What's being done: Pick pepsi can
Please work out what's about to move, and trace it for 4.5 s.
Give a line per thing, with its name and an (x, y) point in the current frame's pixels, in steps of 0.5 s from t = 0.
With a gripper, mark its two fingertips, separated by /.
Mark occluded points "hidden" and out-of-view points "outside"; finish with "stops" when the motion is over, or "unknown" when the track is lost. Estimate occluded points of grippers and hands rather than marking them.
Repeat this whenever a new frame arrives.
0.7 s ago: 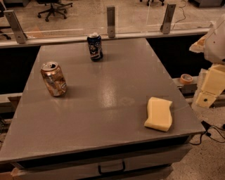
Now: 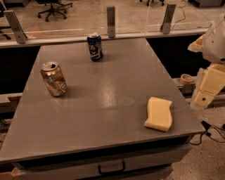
robot gripper: (193, 107)/(189, 49) (168, 94)/(165, 41) (143, 81)/(142, 33) (125, 73)/(127, 28) (115, 71)/(122, 30) (105, 65)/(115, 31) (96, 60)/(108, 33) (89, 55)/(101, 35) (87, 50)/(95, 38) (85, 48)/(90, 40)

